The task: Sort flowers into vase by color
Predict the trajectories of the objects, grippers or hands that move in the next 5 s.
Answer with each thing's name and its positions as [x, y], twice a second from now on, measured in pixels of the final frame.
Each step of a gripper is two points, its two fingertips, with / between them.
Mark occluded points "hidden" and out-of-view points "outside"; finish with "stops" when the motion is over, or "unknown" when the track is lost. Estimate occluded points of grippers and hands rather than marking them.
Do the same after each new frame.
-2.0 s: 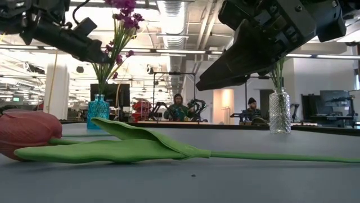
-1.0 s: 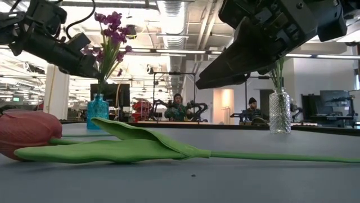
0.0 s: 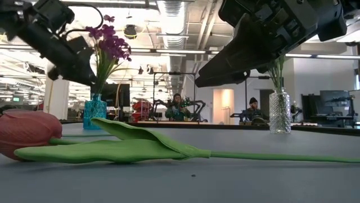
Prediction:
red tulip: [39, 134] [39, 134] [39, 134] [39, 134] [39, 134] [45, 113] [49, 100] [49, 101] [49, 100] hidden hidden
robot's left gripper: [93, 84]/[98, 83] [83, 76]/[87, 69] [51, 71]/[49, 59] [37, 120]/[30, 116] [35, 147]/[28, 147] [67, 107]/[67, 107] [87, 99]/[87, 99] [85, 100]/[85, 100] [86, 101]/[86, 101] [95, 91]/[87, 87] [117, 36]/[107, 26]
robot's right gripper: [200, 75]/[196, 84] [200, 75]/[196, 84] [199, 76]/[195, 85] [199, 76]/[195, 85] [198, 76]/[195, 85] [187, 48]/[182, 55] [153, 71]/[151, 60] [157, 91]/[156, 82] [159, 93]/[159, 89] [173, 108]/[173, 107] [150, 23]/[150, 23]

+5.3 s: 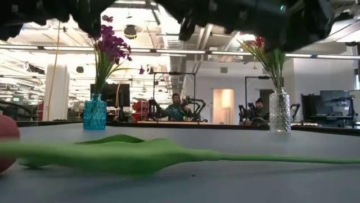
red tulip: hidden [134, 16] [134, 16] hidden hidden [69, 15] [71, 15] [74, 18] [80, 26] [87, 30] [88, 31]
robot's left gripper: outside outside outside outside [95, 38]/[95, 38] [83, 46]/[83, 46] [79, 46]/[79, 46] [81, 48]/[81, 48] [87, 49]/[87, 49] [94, 53]/[94, 53] [93, 56]/[93, 56]
robot's right gripper: outside [129, 3]/[129, 4] [130, 6]/[130, 6] [128, 4]/[133, 17] [136, 42]/[142, 53] [146, 55]/[150, 64] [146, 54]/[150, 64] [146, 52]/[150, 62] [146, 52]/[150, 62] [147, 55]/[150, 64] [148, 58]/[151, 67]

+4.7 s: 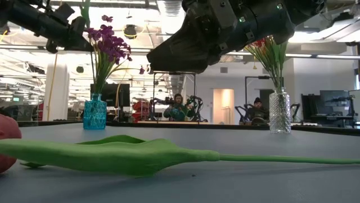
red tulip: [87, 26] [88, 35] [89, 51] [88, 54] [87, 54] [88, 54] [95, 56] [88, 53] stops
robot's left gripper: [94, 50]/[94, 50] [93, 58]/[93, 58] [96, 79]/[96, 79] [95, 80]/[97, 80] [91, 78]/[93, 77] [78, 68]/[80, 66] [23, 77]/[24, 75] [20, 61]/[18, 56] [27, 17]/[20, 8] outside [24, 1]/outside
robot's right gripper: [148, 58]/[151, 67] [148, 58]/[151, 67] [148, 58]/[151, 67] [148, 57]/[151, 66] [151, 54]/[154, 64] [168, 37]/[168, 50] [171, 39]/[171, 52] [176, 45]/[175, 57] [191, 25]/[182, 43] [247, 11]/[220, 36] [259, 125]/[227, 126]

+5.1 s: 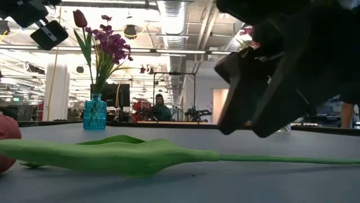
red tulip: [118, 155] [146, 104] [174, 54] [182, 13] [112, 8] [114, 8] [116, 8] [122, 8] [126, 8] [127, 8] [126, 14]
robot's left gripper: outside outside outside [34, 18]/[31, 15] [70, 14]/[66, 12] [114, 28]/[104, 17] [129, 34]/[118, 23] [125, 22]/[117, 13] [131, 28]/[127, 21] [134, 20]/[131, 13] [130, 32]/[130, 32]
robot's right gripper: [260, 129]/[226, 129] [294, 183]/[273, 177] [235, 85]/[235, 85] outside outside outside outside outside outside outside outside/[116, 2]

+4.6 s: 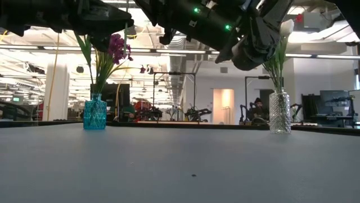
red tulip: [127, 8] [126, 15] [124, 22] [124, 25] [137, 22] [150, 30] [150, 36] [145, 37] [140, 37] [138, 35] [134, 33]
robot's left gripper: [133, 21]/[131, 17] [127, 41]/[127, 41] [112, 63]/[112, 63] [112, 63]/[112, 63] [107, 62]/[104, 58] [84, 68]/[83, 63] [75, 89]/[75, 86] [75, 88]/[74, 85] [80, 85]/[80, 83] [95, 58]/[94, 55] [90, 62]/[89, 58]
robot's right gripper: outside outside/[113, 11] [105, 23]/[108, 38] [105, 36]/[107, 42] [116, 38]/[117, 38] [124, 58]/[125, 58] [124, 58]/[125, 58] [120, 63]/[120, 64] [118, 63]/[119, 63] [116, 63]/[116, 63] [113, 62]/[114, 63]

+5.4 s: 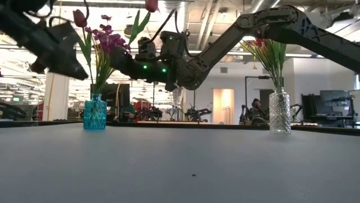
purple flower bunch: [109, 58] [109, 58] [109, 58] [109, 58] [111, 59] [111, 59] [105, 58] [98, 57] stops
red tulip: [87, 52] [87, 52] [87, 52] [88, 52] [93, 52] [92, 53] [91, 56] [91, 59] stops
red tulip: [134, 33] [136, 33] [135, 32] [134, 32] [134, 32] [134, 33] [131, 34] [128, 35] [127, 38] [129, 41] [124, 46]
robot's left gripper: [85, 77]/[88, 76] [80, 96]/[85, 98] [87, 97]/[94, 99] [91, 96]/[98, 99] [96, 95]/[102, 97] [96, 96]/[99, 97] [94, 100]/[95, 100] [93, 102]/[94, 102] stops
robot's right gripper: [115, 62]/[115, 63] [117, 62]/[117, 62] [116, 63]/[117, 63] [116, 63]/[117, 63] [116, 62]/[117, 62] [115, 64]/[116, 64] [114, 69]/[114, 69] [112, 72]/[112, 72] [110, 68]/[111, 68] [108, 72]/[109, 72] [102, 80]/[110, 83]

